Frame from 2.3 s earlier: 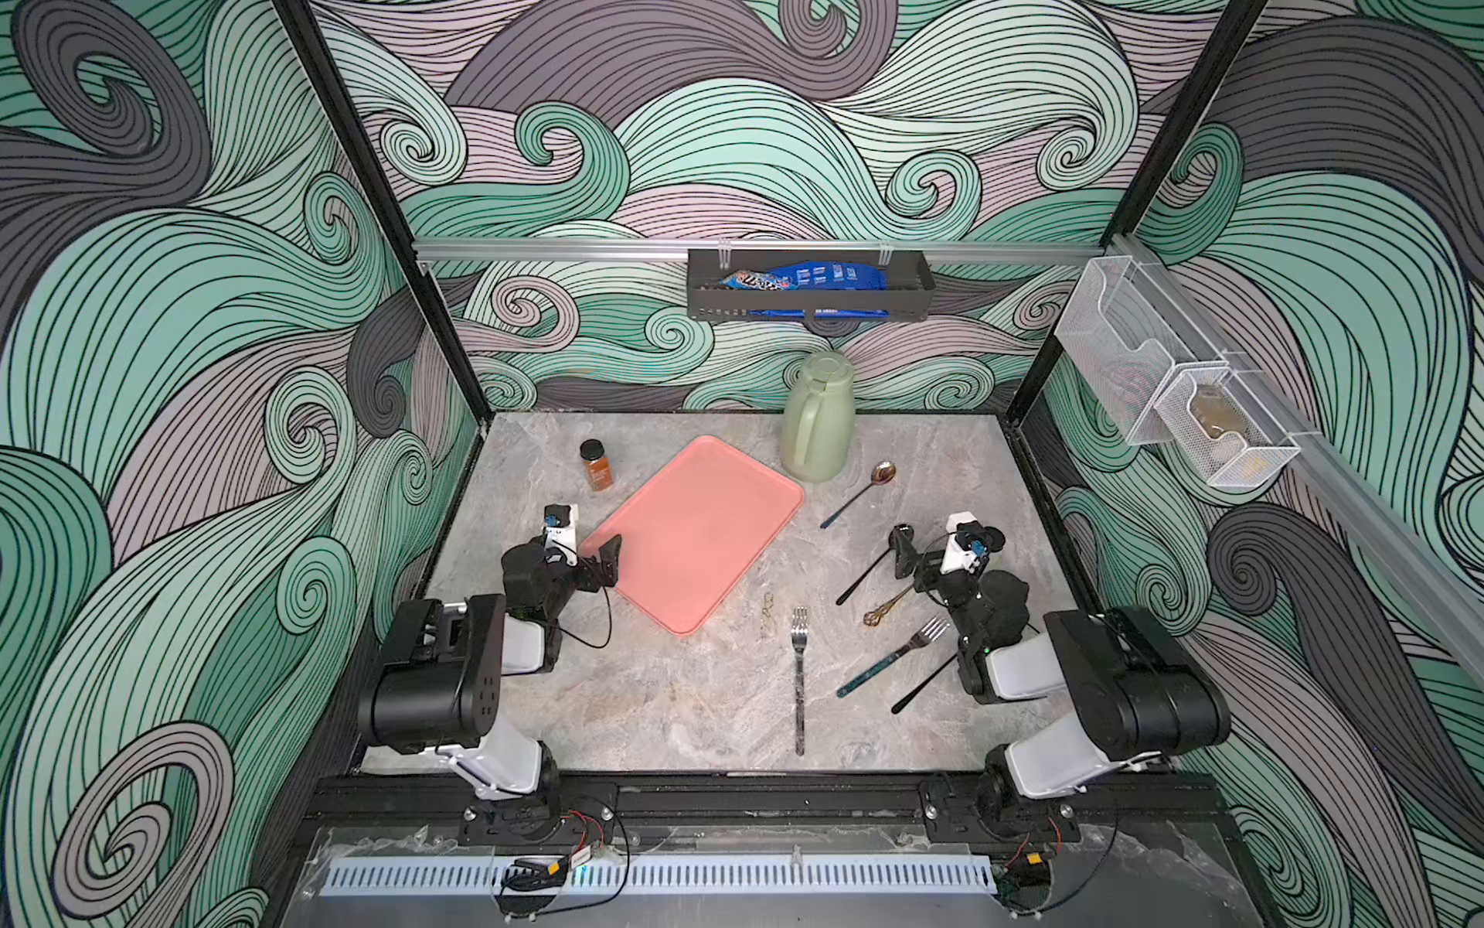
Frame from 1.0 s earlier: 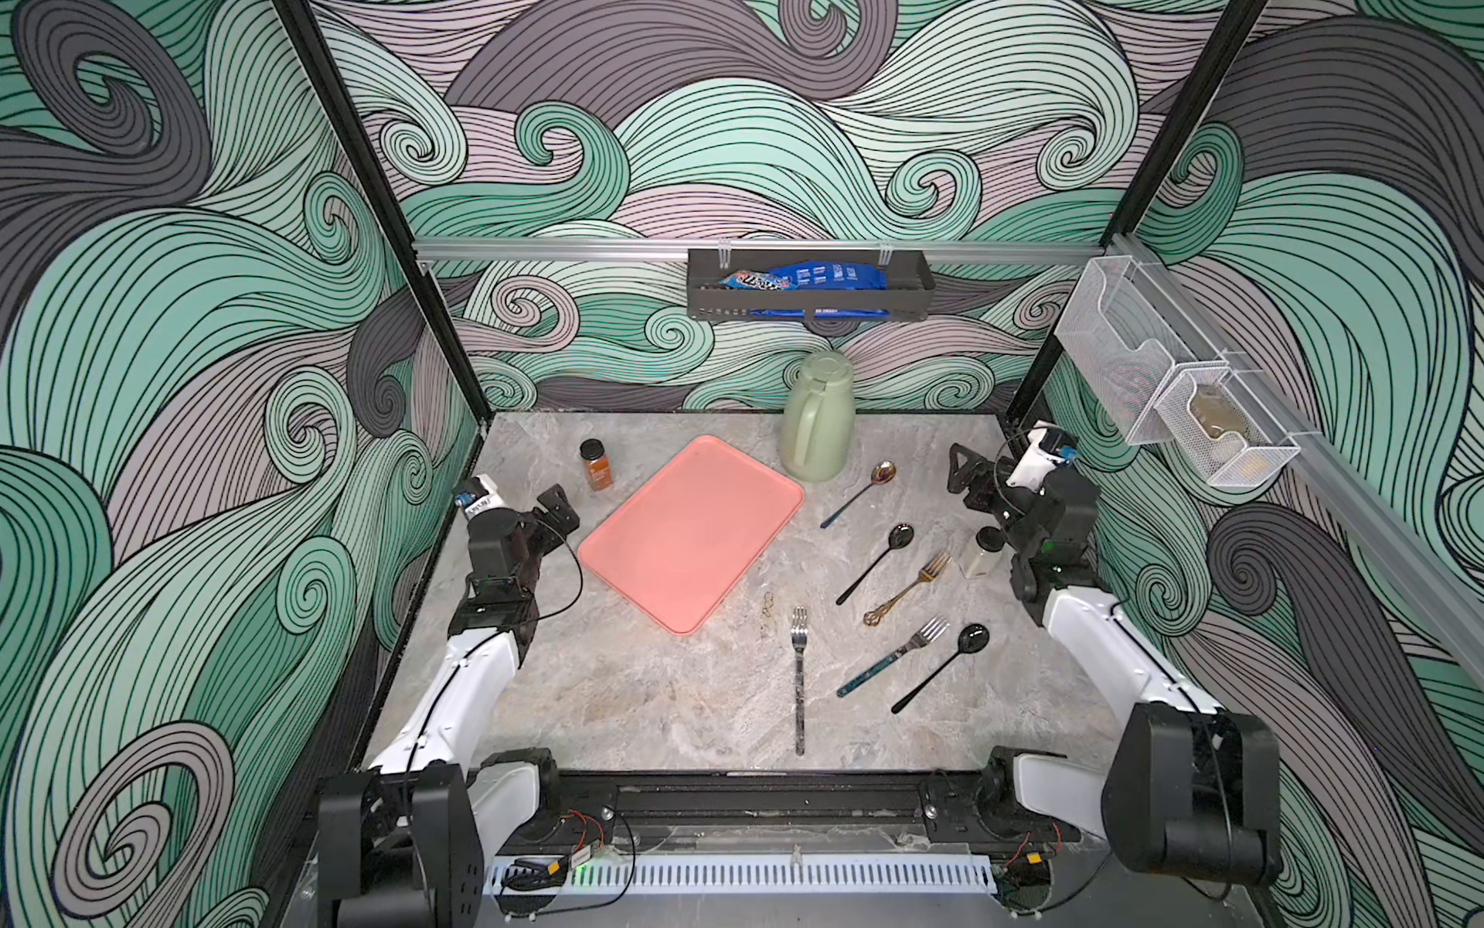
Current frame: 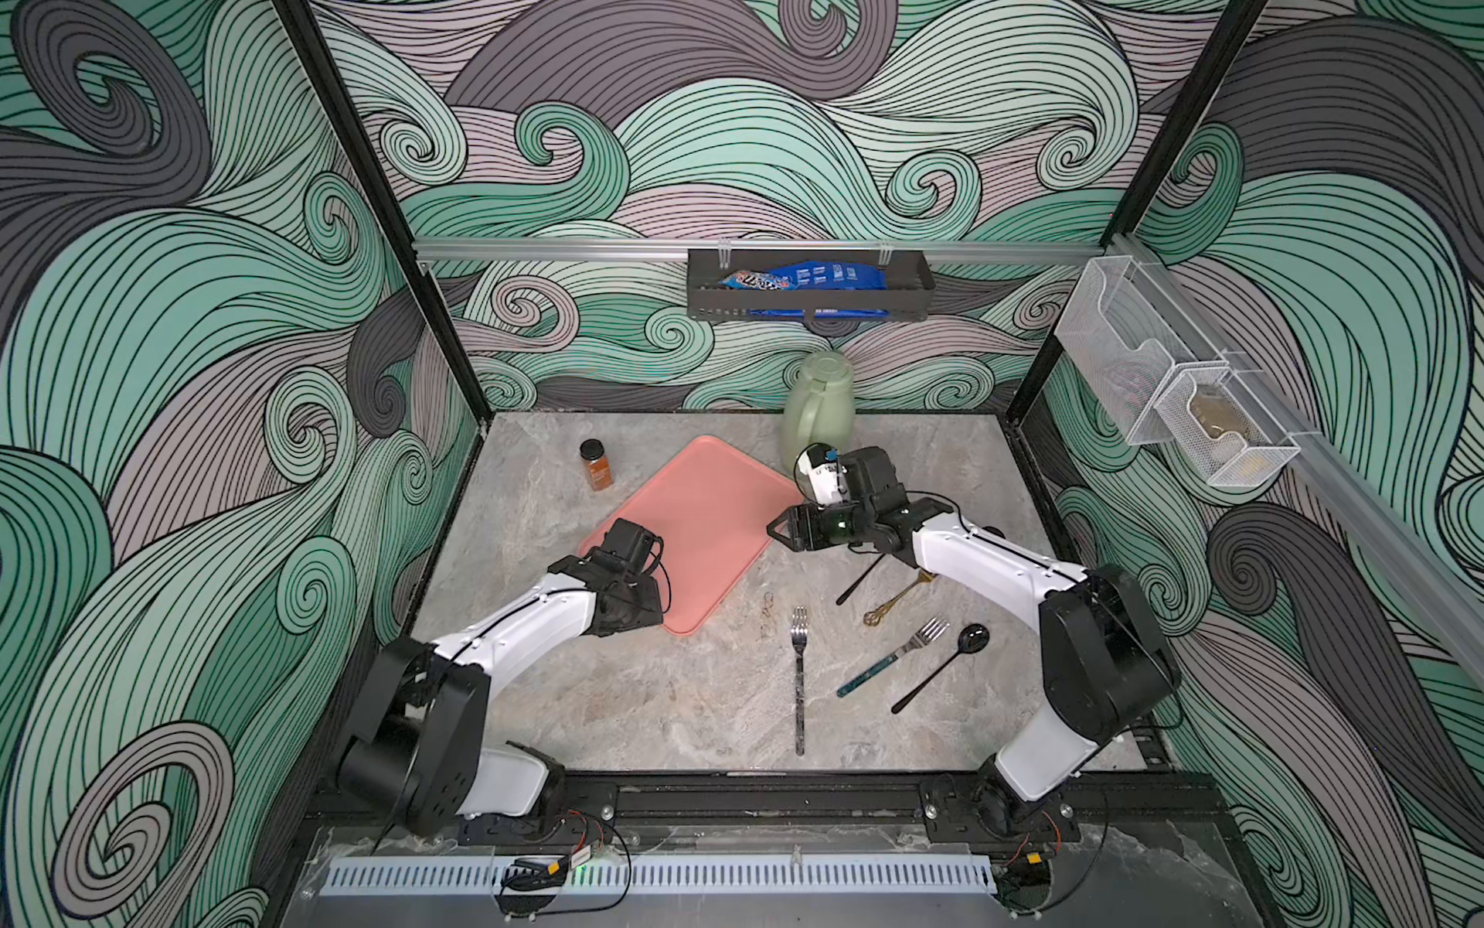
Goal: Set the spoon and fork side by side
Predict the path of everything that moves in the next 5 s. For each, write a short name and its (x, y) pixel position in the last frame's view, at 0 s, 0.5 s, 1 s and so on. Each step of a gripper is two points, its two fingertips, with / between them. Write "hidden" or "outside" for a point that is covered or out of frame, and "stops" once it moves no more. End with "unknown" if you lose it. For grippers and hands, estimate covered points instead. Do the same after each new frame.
pink tray: (693, 531) (693, 531) (693, 531) (699, 547) (697, 559) stops
robot's left gripper: (624, 619)/(656, 611) (633, 619)/(662, 611) (640, 620)/(658, 615) (631, 624)/(639, 622) (603, 629)/(607, 628) (599, 621)/(607, 619) (598, 619)/(609, 616) (602, 622)/(615, 619) (618, 619)/(630, 615) (615, 622)/(629, 617) (588, 627)/(610, 617)
robot's right gripper: (768, 528)/(792, 522) (773, 544)/(798, 537) (774, 542)/(799, 535) (784, 536)/(809, 530) (785, 534)/(810, 529) (782, 550)/(801, 545) (788, 536)/(811, 529) (790, 540)/(802, 536) (804, 561)/(808, 560) (811, 571)/(811, 571) (794, 529)/(815, 522)

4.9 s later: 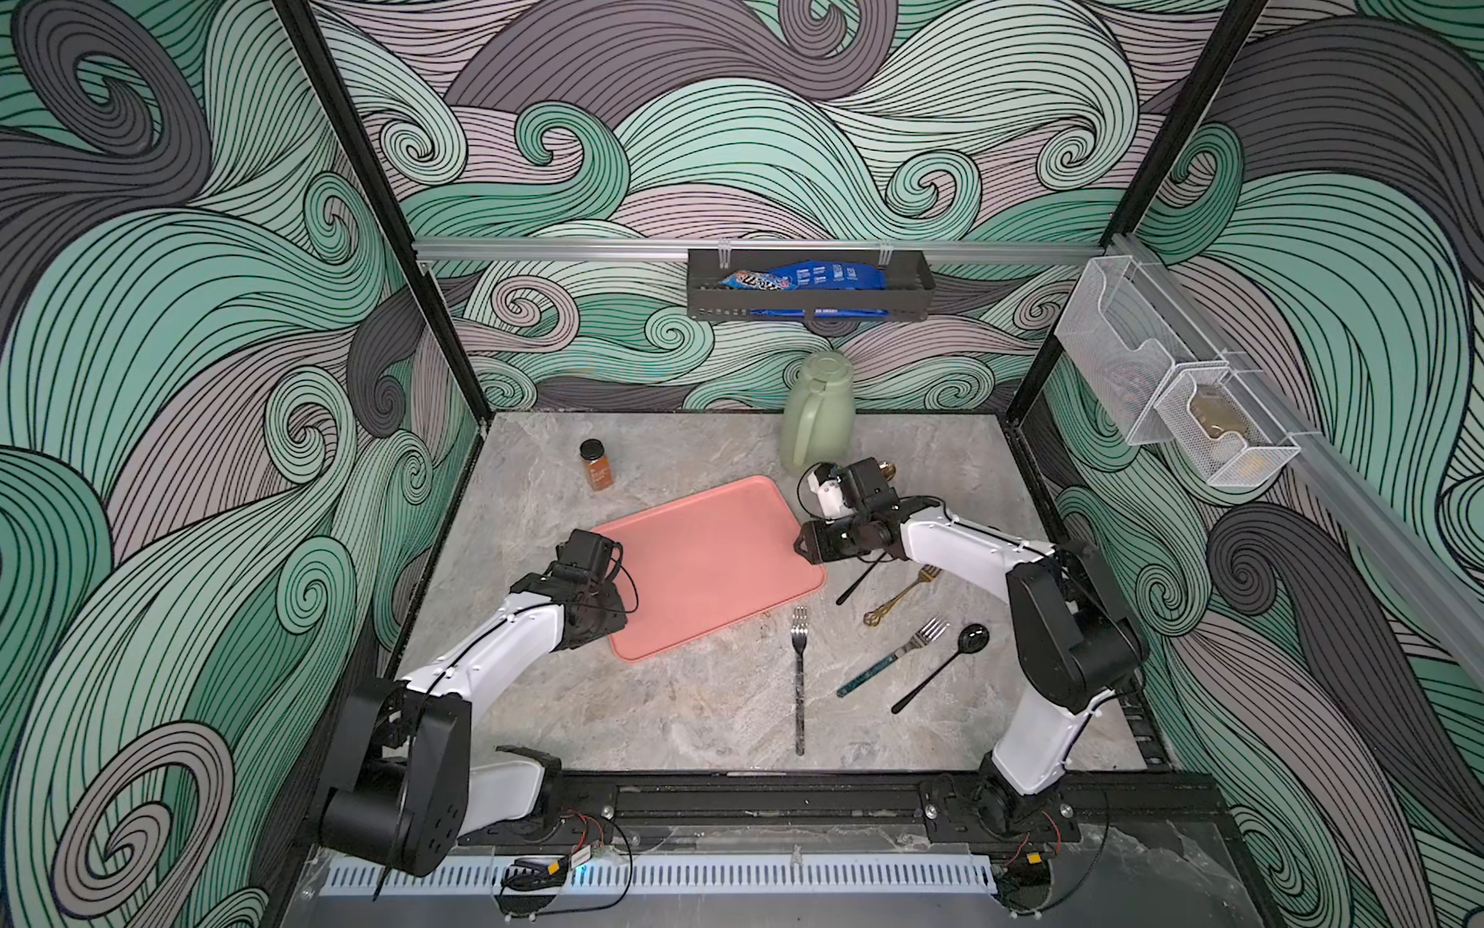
pink tray: (700, 566) (700, 566) (700, 566) (713, 567) (725, 562) (732, 558) stops
silver fork with grey handle: (800, 680) (800, 680) (800, 680) (801, 683) (802, 687) (802, 687) (801, 687) (795, 682) (782, 659) (768, 636) (745, 608)
robot's left gripper: (591, 627)/(613, 618) (598, 628)/(611, 622) (603, 618)/(617, 611) (609, 598)/(618, 594) (618, 580)/(627, 576) (628, 559)/(637, 556) (625, 567)/(638, 562) (613, 554)/(633, 545) stops
robot's right gripper: (797, 546)/(818, 541) (794, 535)/(815, 528) (807, 541)/(809, 540) (823, 561)/(826, 560) (837, 557)/(857, 557) (856, 569)/(875, 571) (796, 677)/(815, 674) (775, 705)/(794, 702) (779, 701)/(786, 700) (789, 699)/(795, 697) (728, 558)/(734, 557)

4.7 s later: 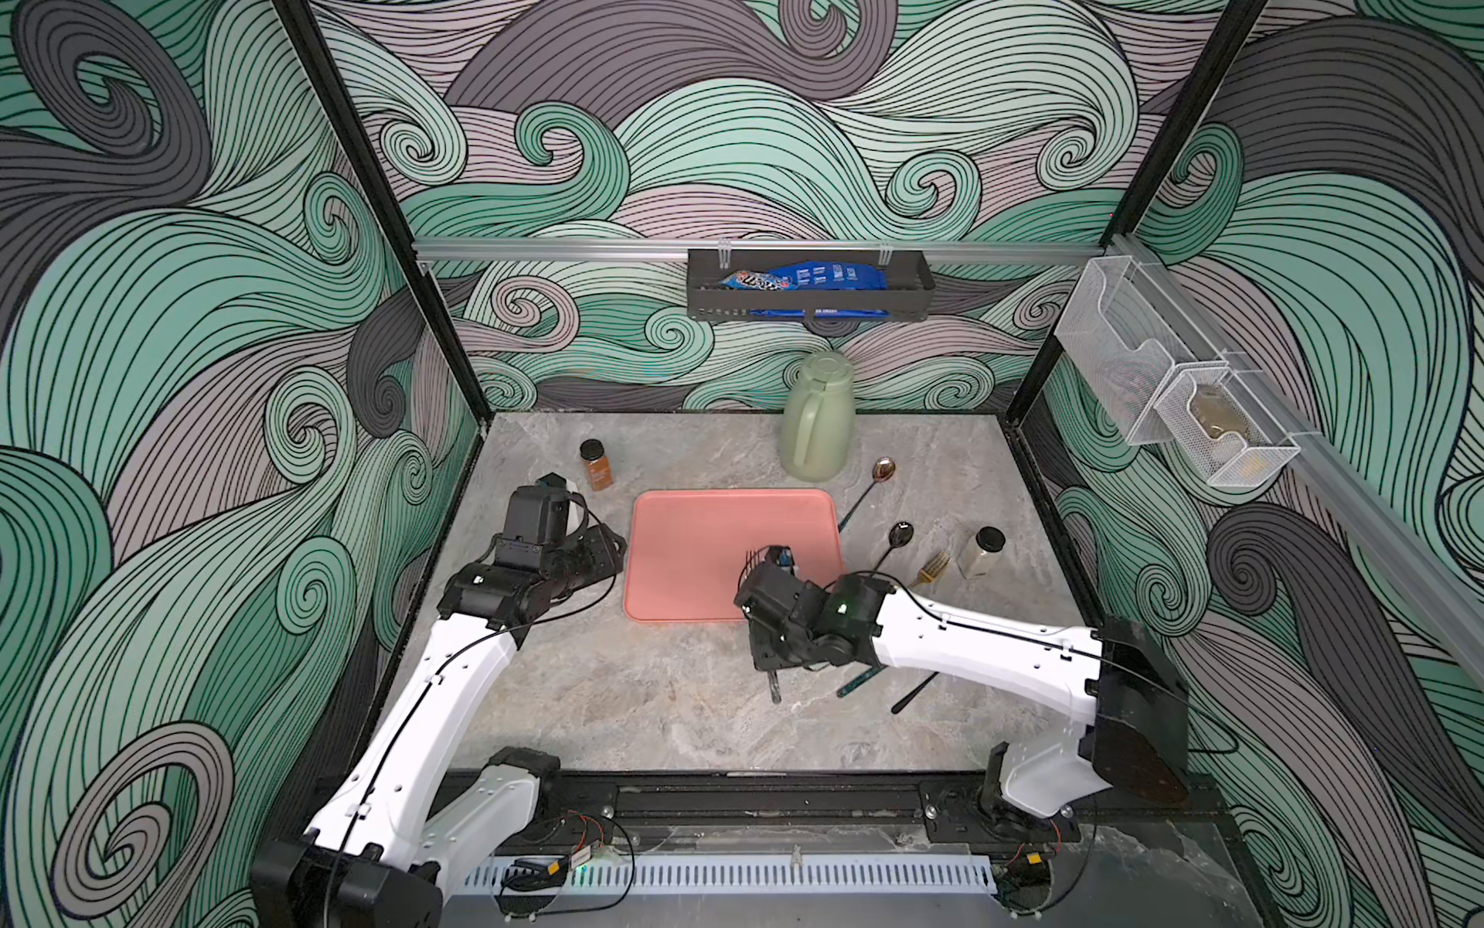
silver fork with grey handle: (763, 626) (734, 597) (705, 567) (682, 543) (683, 543) (682, 543) (674, 545) (666, 547) stops
robot's left gripper: (604, 554)/(626, 545) (608, 571)/(627, 562) (613, 572)/(631, 564) (629, 580)/(648, 572) (667, 576)/(686, 573) (683, 568)/(702, 566) (678, 571)/(684, 571) (669, 570)/(674, 571) (655, 572)/(661, 572) (669, 561)/(692, 564) (855, 644)/(876, 664)
robot's right gripper: (759, 642)/(765, 641) (704, 531)/(709, 531) (687, 555)/(692, 554) (705, 525)/(730, 521) (845, 551)/(871, 553) (888, 580)/(920, 587) (905, 584)/(934, 595) (896, 589)/(923, 599) (900, 622)/(928, 637) (917, 556)/(947, 571) (1019, 501)/(1051, 521)

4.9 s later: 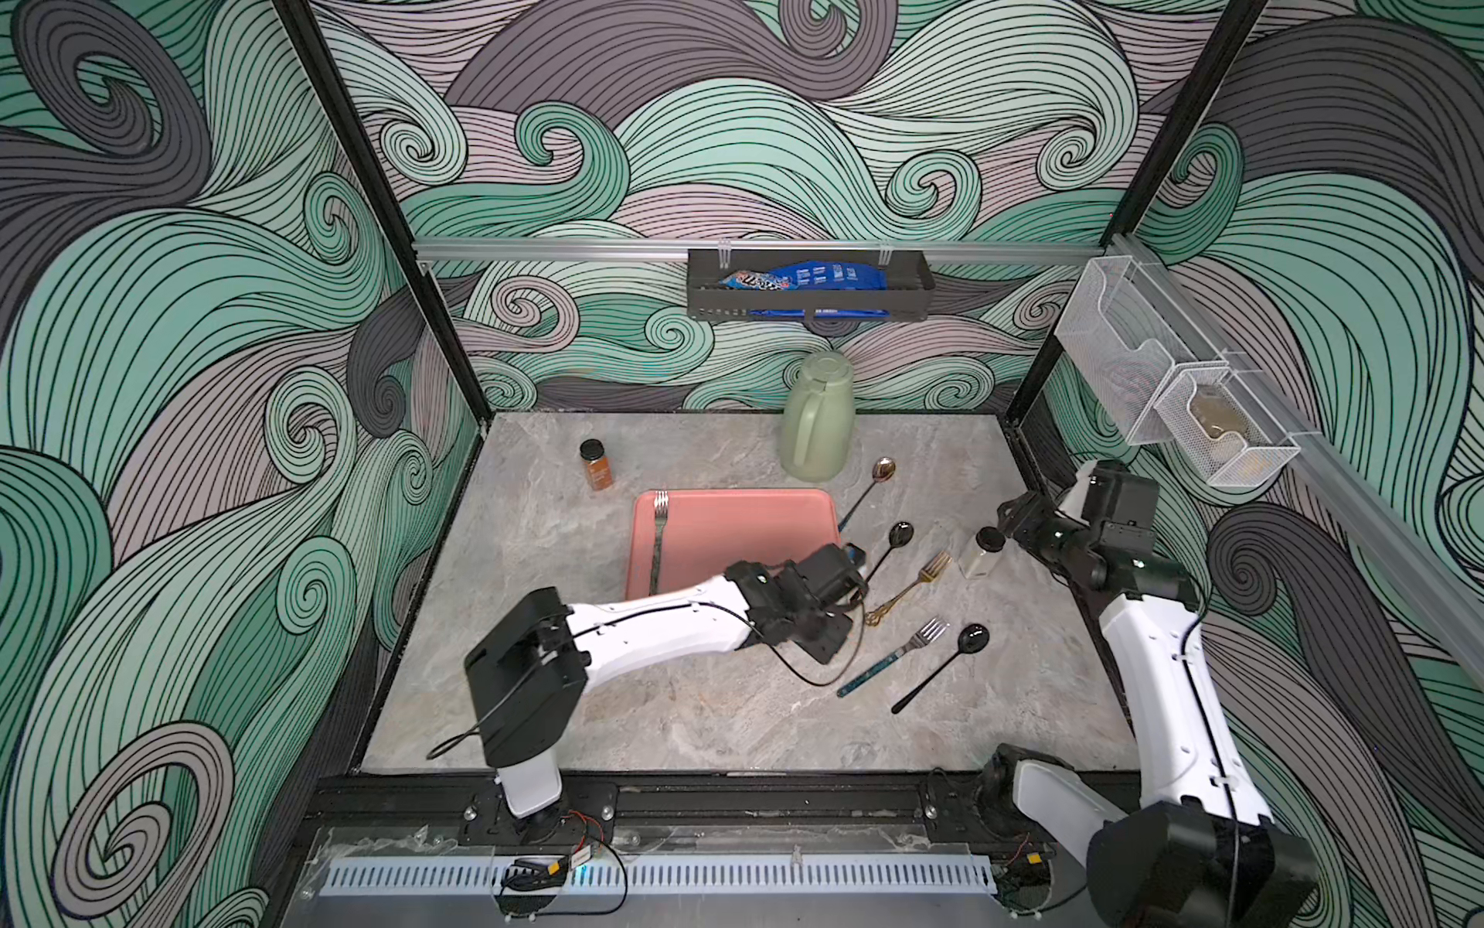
black spoon: (941, 666) (941, 666) (941, 666) hidden hidden hidden hidden (708, 530) (690, 535) stops
robot's left gripper: (820, 621)/(842, 638) (914, 695)/(931, 718) (916, 686)/(930, 707) (935, 671)/(944, 683) (939, 670)/(940, 672) (926, 657)/(928, 658) (821, 566)/(822, 566) (707, 523)/(708, 523) (685, 540)/(686, 540) stops
robot's right gripper: (1002, 507)/(1033, 526) (1034, 486)/(1068, 506) (1029, 487)/(1063, 505) (1024, 479)/(1058, 495) (1021, 478)/(1055, 494) (1023, 469)/(1057, 485) (1009, 472)/(1040, 486) (972, 508)/(999, 520) (931, 515)/(958, 523) (923, 520)/(952, 528) (926, 528)/(956, 538)

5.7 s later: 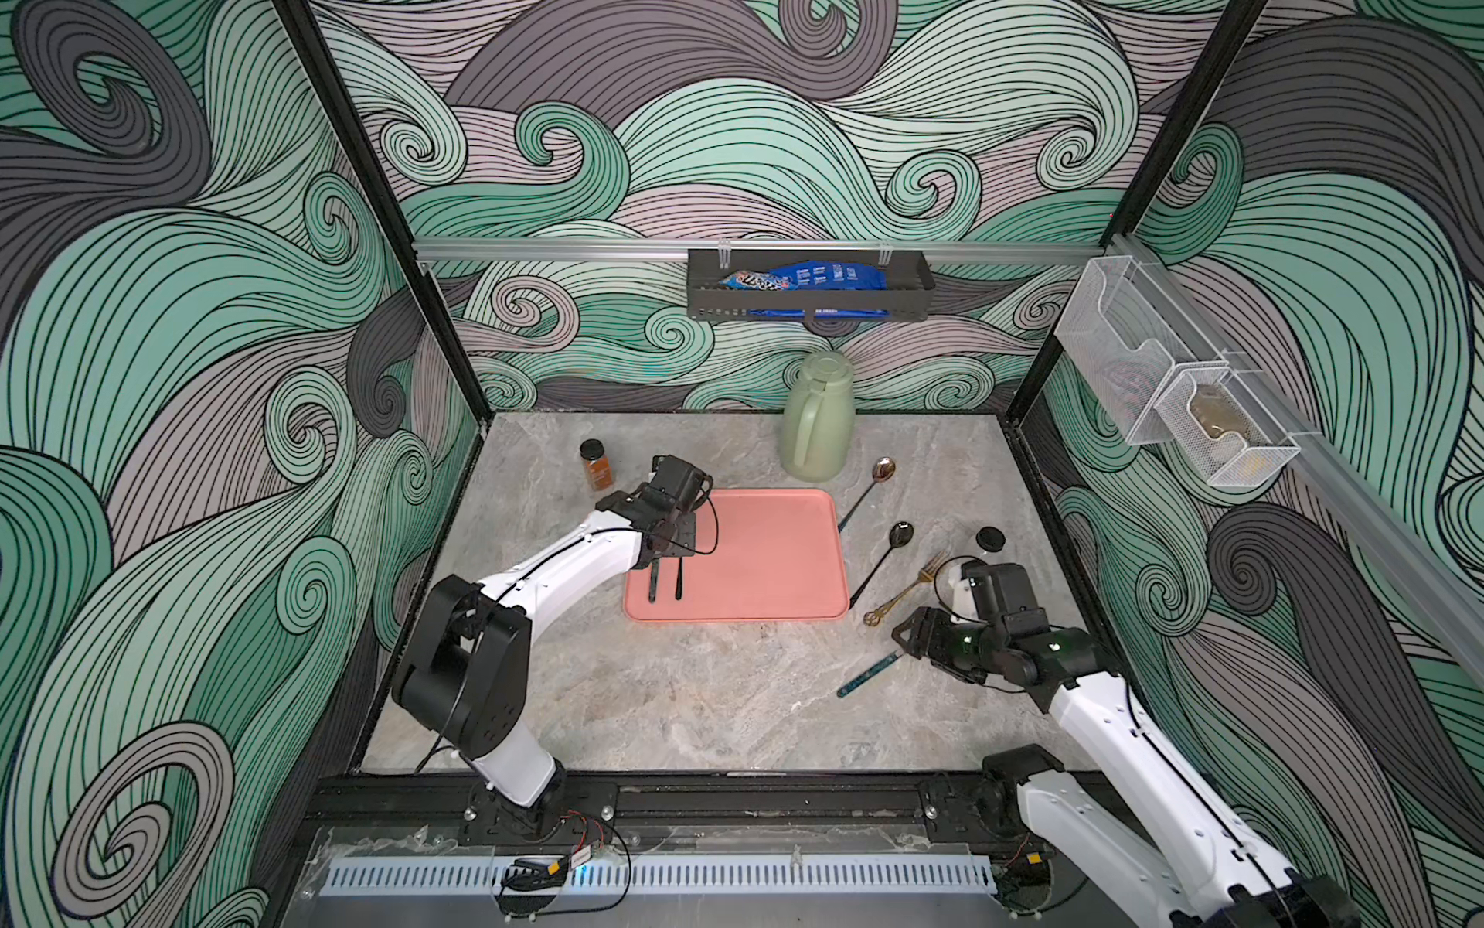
fork with teal handle: (893, 657) (893, 657) (893, 657) (895, 659) (900, 669) (879, 660) (818, 617) (756, 573) (718, 548) stops
robot's right gripper: (893, 632)/(924, 645) (859, 672)/(897, 682) (859, 662)/(899, 673) (870, 669)/(899, 676) (884, 677)/(894, 680) (895, 673)/(900, 675) (820, 550)/(826, 551) (720, 528)/(725, 527) (720, 555)/(725, 555) stops

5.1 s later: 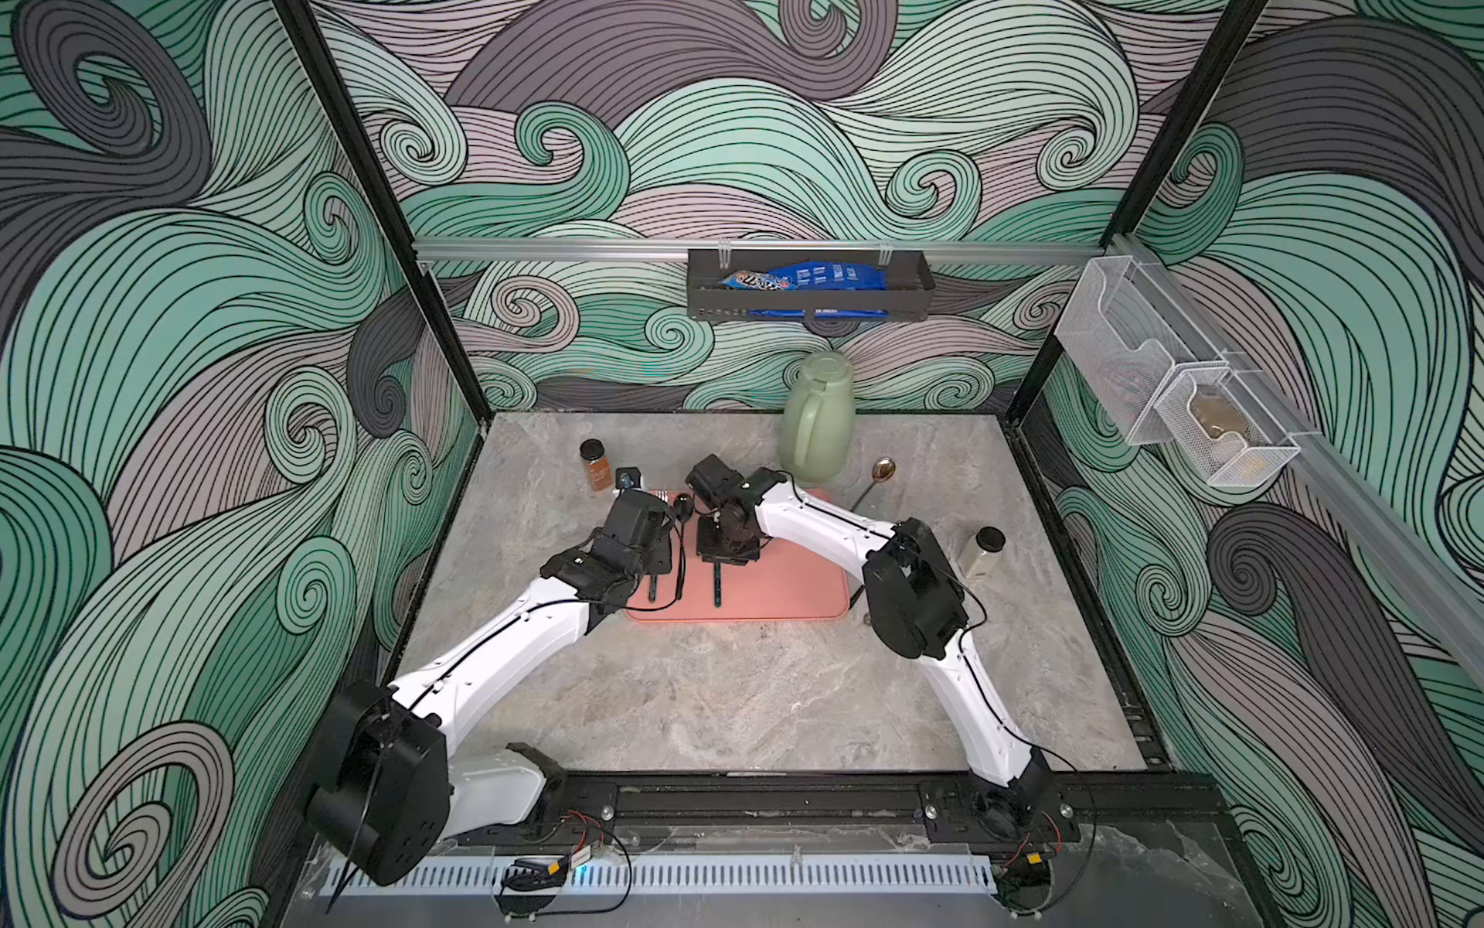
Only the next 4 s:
slim dark metal spoon: (881, 564) (881, 564) (881, 564) (881, 564) (880, 564) (878, 558) (888, 520) (816, 545) (754, 560)
robot's right gripper: (711, 554)/(726, 554) (724, 504)/(747, 507) (851, 513)/(871, 520) (871, 541)/(892, 549) (872, 557)/(887, 562) (880, 561)/(883, 562) (892, 508)/(893, 509) (814, 530)/(815, 530) (747, 552)/(748, 552)

